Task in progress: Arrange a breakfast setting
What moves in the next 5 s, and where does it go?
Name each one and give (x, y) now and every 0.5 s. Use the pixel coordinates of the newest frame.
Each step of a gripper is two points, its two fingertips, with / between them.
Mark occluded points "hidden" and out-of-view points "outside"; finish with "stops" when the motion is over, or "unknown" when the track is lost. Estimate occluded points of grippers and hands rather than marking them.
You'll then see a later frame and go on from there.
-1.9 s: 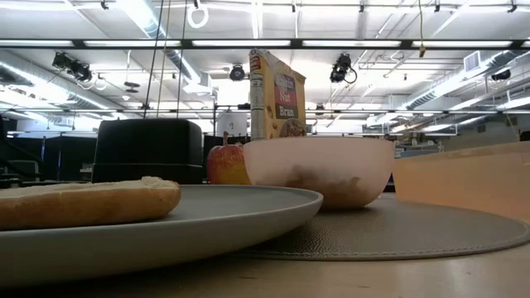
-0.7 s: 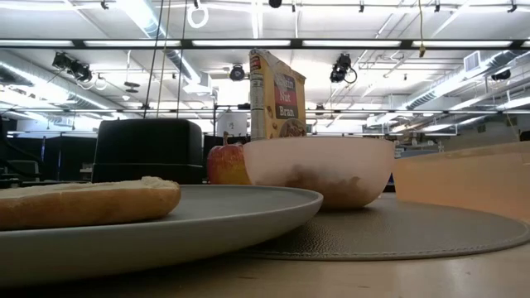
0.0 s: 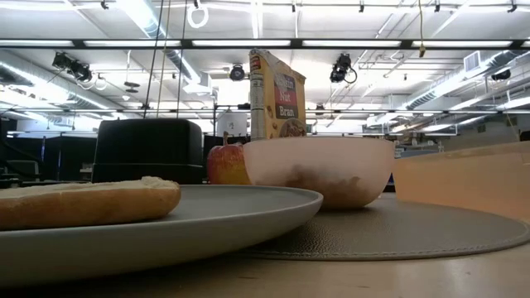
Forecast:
gray plate: (145, 230) (145, 230) (145, 230) (145, 230) (145, 230) (145, 230) (145, 230) (145, 230) (145, 230) (139, 231) (130, 233)
bagel half: (88, 204) (88, 204) (88, 204) (88, 204) (88, 204) (88, 204) (88, 204) (88, 204) (88, 204) (82, 204) (73, 204)
translucent pink cereal bowl: (319, 171) (319, 171) (319, 171) (319, 171) (319, 171) (319, 171) (319, 171) (319, 171) (319, 171) (311, 171) (301, 171)
metal spoon: hidden hidden hidden hidden hidden hidden (424, 34) (461, 93) (455, 122) (434, 133) (426, 135)
robot's right gripper: outside outside outside outside outside outside (468, 19)/(470, 20) (478, 125)/(480, 125) (440, 143)/(441, 143) (414, 170)/(416, 170) (404, 168)/(406, 169)

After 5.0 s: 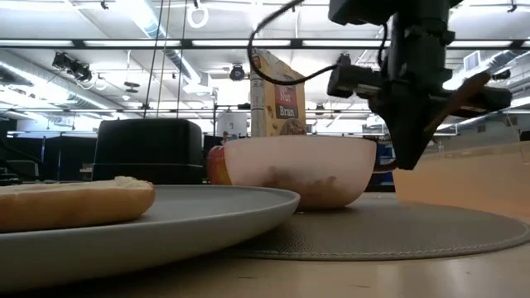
metal spoon: (426, 135) (444, 174) (436, 207) (439, 207) stops
gray-blue cup: (418, 171) hidden hidden hidden hidden (418, 171) (418, 171) (418, 171) (418, 169) (397, 142) (359, 135)
robot's right gripper: (404, 168)/(406, 169) (419, 206)/(424, 207) (414, 207)/(425, 209) (419, 208)/(426, 209) (416, 205)/(427, 207) (403, 132)/(420, 136) (406, 107)/(419, 106) (399, 150)/(407, 149) (407, 165)/(408, 164) (400, 131)/(400, 131) (362, 122)/(362, 123)

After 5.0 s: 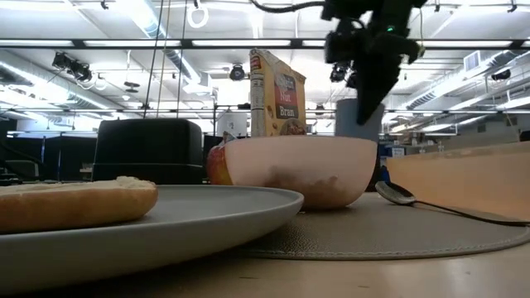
gray-blue cup: (359, 135) (345, 166) stops
robot's right gripper: (362, 122)/(362, 123) (350, 155)/(349, 155) (350, 140)/(348, 141) (420, 98)/(430, 105) (420, 158)/(431, 160) (416, 171)/(419, 171) (415, 168)/(423, 168) (437, 83)/(439, 90) outside outside outside

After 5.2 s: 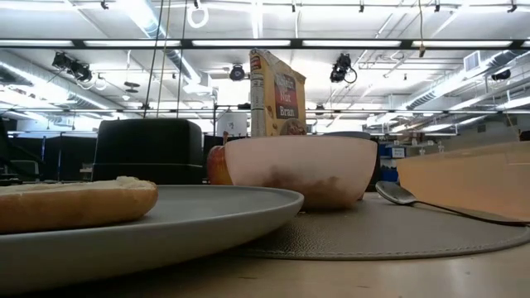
translucent teal tumbler: hidden hidden hidden hidden (434, 59) (406, 125) (414, 156) (418, 158) stops
robot's left gripper: outside outside outside outside outside outside outside outside outside outside (157, 3)/(157, 2)
robot's right gripper: outside outside outside outside (416, 9)/(416, 10) (399, 109)/(399, 109) (399, 138)/(400, 138) (397, 131)/(405, 131) (351, 81)/(357, 85) (327, 11)/(327, 11) (351, 6)/(351, 7)

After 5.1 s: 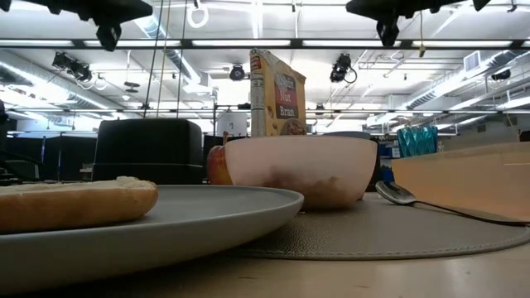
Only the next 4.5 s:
robot's left gripper: (153, 10)/(153, 9) outside (134, 21)/(134, 20) (137, 12)/(136, 10) (145, 51)/(145, 50) (143, 45)/(142, 44) (138, 48)/(137, 47) (141, 75)/(140, 74) stops
robot's right gripper: (348, 7)/(347, 8) (335, 10)/(335, 10) (384, 16)/(384, 17) (419, 19)/(418, 19) (438, 25)/(438, 26) (426, 65)/(425, 66) stops

